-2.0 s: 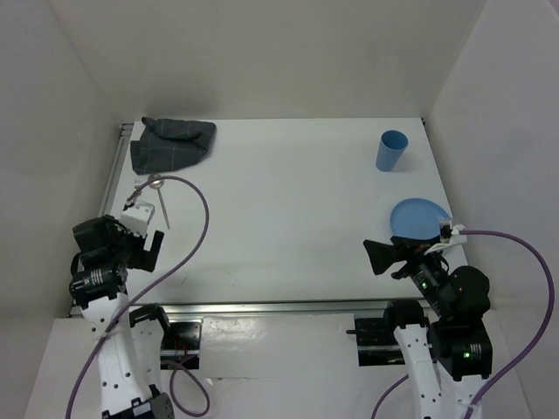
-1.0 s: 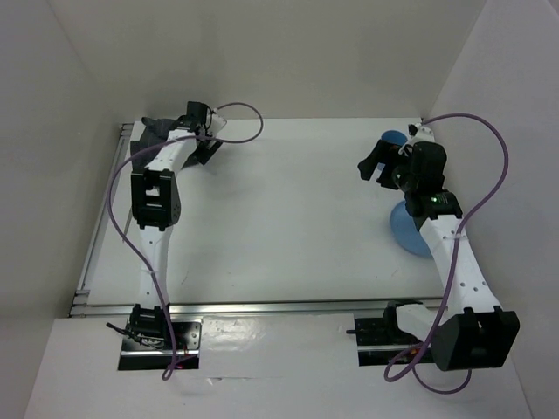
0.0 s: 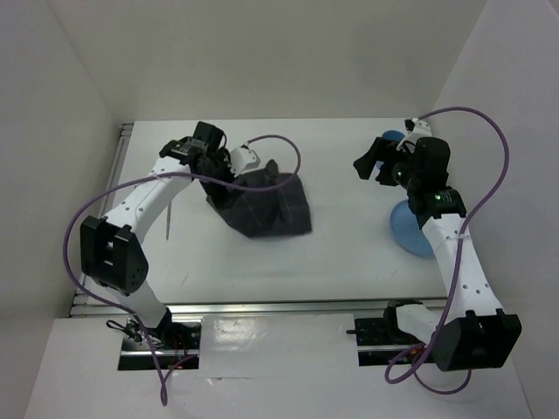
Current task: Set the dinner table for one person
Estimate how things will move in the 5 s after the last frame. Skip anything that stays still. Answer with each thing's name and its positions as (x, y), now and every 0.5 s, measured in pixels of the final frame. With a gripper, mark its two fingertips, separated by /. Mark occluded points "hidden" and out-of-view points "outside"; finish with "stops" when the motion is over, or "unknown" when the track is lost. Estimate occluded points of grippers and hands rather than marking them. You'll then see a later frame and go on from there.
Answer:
dark checked cloth placemat: (262, 203) (288, 220) (288, 222) (288, 220) (286, 215) (276, 209) (247, 236) (247, 234) (247, 216) (258, 178) (258, 231)
robot's left gripper: (218, 183)/(231, 205) (268, 174)/(279, 195) (335, 216)/(337, 241) (345, 224)/(346, 228) (337, 192)/(337, 192) (271, 203)/(271, 203) (236, 266)/(236, 266) (231, 264)/(231, 264) (223, 187)/(223, 187) (209, 191)/(209, 191) (197, 247)/(199, 253)
robot's right gripper: (355, 162)/(380, 166) (353, 189)/(376, 198) (408, 181)/(437, 200) (412, 179)/(441, 197) (395, 175)/(423, 192) (341, 201)/(367, 209) (292, 203)/(317, 207) (265, 197)/(287, 200) (279, 172)/(279, 172) (319, 180)/(319, 180) (323, 220)/(350, 233)

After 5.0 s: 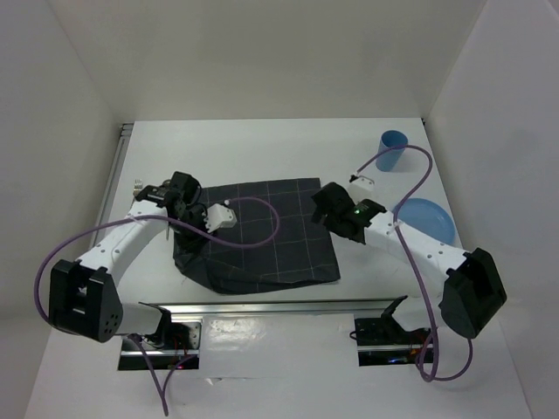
dark checked cloth placemat: (258, 236) (258, 236) (274, 234) (279, 236) (278, 235) (276, 231) (276, 222) (277, 222) (279, 216) stops
robot's left gripper: (197, 246)/(199, 252) (195, 231)/(199, 236) (195, 267)/(195, 268) (194, 268)/(195, 272) (205, 238)/(207, 242) (218, 209)/(221, 211) (221, 201)/(223, 203) (218, 205)/(221, 207) (216, 207)/(219, 208) (215, 201)/(218, 202) (212, 201)/(216, 202)
robot's right gripper: (323, 217)/(350, 229) (312, 212)/(336, 219) (332, 218)/(332, 218) (345, 215)/(362, 227) (346, 194)/(351, 196) (339, 194)/(339, 194) (339, 183)/(339, 183) (339, 210)/(339, 210) (341, 199)/(341, 199) (341, 208)/(341, 208) (338, 210)/(341, 212)

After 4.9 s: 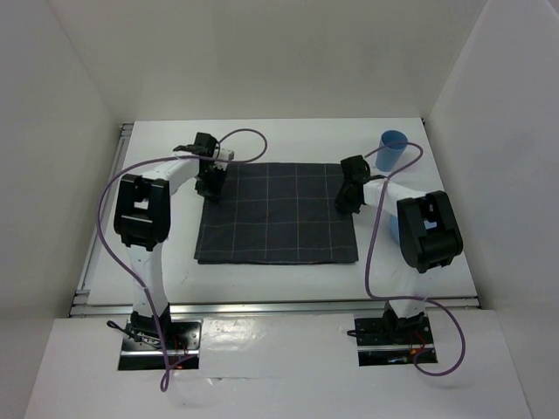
blue plate: (422, 227) (422, 227) (422, 227) (422, 227) (422, 227) (422, 227) (421, 226) (411, 217) (367, 163) (276, 198) (276, 216)
robot's left gripper: (214, 201)/(217, 202) (201, 210)/(205, 212) (200, 236)/(203, 237) (195, 233)/(206, 237) (192, 208)/(205, 212) (196, 209)/(208, 213) (194, 210)/(206, 213) (194, 209)/(206, 212) (192, 210)/(204, 213) (185, 211)/(198, 214) (182, 210)/(195, 213)
robot's right gripper: (340, 209)/(341, 209) (338, 209)/(340, 210) (348, 237)/(348, 237) (347, 230)/(360, 237) (381, 199)/(397, 219) (404, 227)/(404, 251) (402, 238)/(400, 251) (406, 243)/(406, 243) (398, 175)/(398, 175) (307, 201)/(307, 201) (304, 216)/(306, 216)

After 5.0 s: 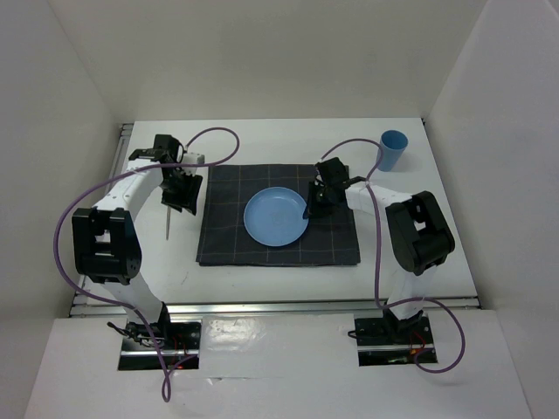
metal spoon: (169, 206) (169, 206) (169, 206) (170, 205) (176, 199) (181, 191) (186, 193) (186, 195) (213, 192) (311, 160) (330, 203)
robot's left gripper: (182, 210)/(195, 213) (173, 210)/(187, 214) (161, 203)/(175, 206) (173, 211)/(173, 211) (177, 205)/(177, 205) (183, 193)/(183, 193) (189, 198)/(189, 198) (188, 199)/(188, 199) (179, 188)/(189, 186) (160, 185)/(170, 182) (160, 186)/(170, 183)
robot's right gripper: (304, 216)/(306, 216) (298, 206)/(319, 210) (301, 190)/(323, 193) (307, 188)/(330, 190) (256, 212)/(276, 205) (192, 211)/(207, 204) (177, 215)/(187, 210) (185, 215)/(186, 215) (212, 211)/(212, 211) (315, 186)/(316, 187) (327, 221)/(328, 222)

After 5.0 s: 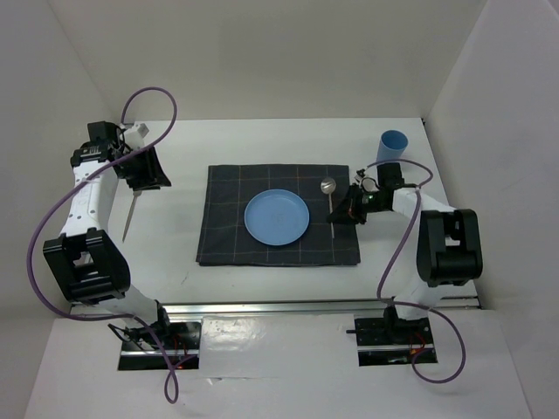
metal spoon: (330, 203) (329, 220) (329, 225) (331, 226) (331, 226) (333, 225) (333, 214) stops
robot's left gripper: (160, 186)/(170, 183) (160, 186)/(170, 183) (160, 186)/(170, 183) (159, 186)/(169, 184) (160, 187)/(170, 185) (160, 187)/(170, 185) (160, 188)/(170, 185) (152, 188)/(165, 186) (119, 194)/(141, 195) (128, 209)/(141, 209) (134, 209)/(134, 209)
robot's right gripper: (327, 219)/(328, 220) (326, 234)/(327, 235) (325, 238)/(328, 243) (331, 234)/(339, 240) (324, 223)/(334, 225) (334, 227)/(334, 227) (333, 212)/(334, 212) (325, 213)/(338, 213) (321, 192)/(341, 194) (325, 179)/(345, 182) (332, 165)/(353, 169)

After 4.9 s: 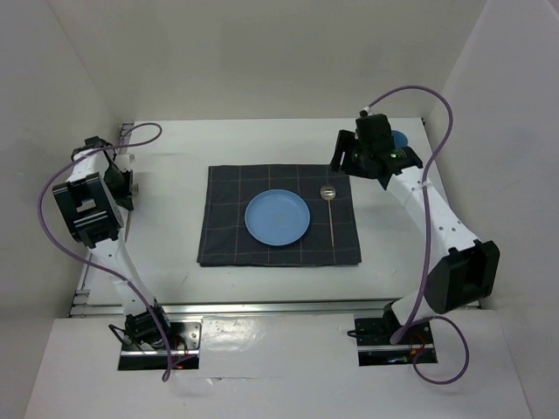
metal fork: (131, 209) (178, 197) (215, 214) (224, 217) stops
blue cup: (391, 150) (391, 150) (391, 150) (391, 150) (391, 150) (391, 150) (391, 150) (391, 150) (390, 151) (370, 147) (324, 151)
robot's left gripper: (133, 209)/(133, 209) (155, 198)/(155, 198) (225, 220)/(225, 220) (224, 216)/(224, 216) (226, 214)/(226, 214) (226, 215)/(227, 215) (218, 218)/(235, 218) (202, 213)/(220, 212) (192, 200)/(210, 199) (186, 193)/(205, 192) (188, 192)/(207, 192)
robot's right gripper: (331, 165)/(352, 170) (337, 188)/(357, 194) (337, 186)/(356, 193) (339, 186)/(359, 191) (341, 185)/(362, 190) (340, 175)/(365, 181) (355, 135)/(384, 147) (403, 138)/(426, 155) (399, 152)/(402, 155) (376, 141)/(377, 141) (337, 147)/(338, 147)

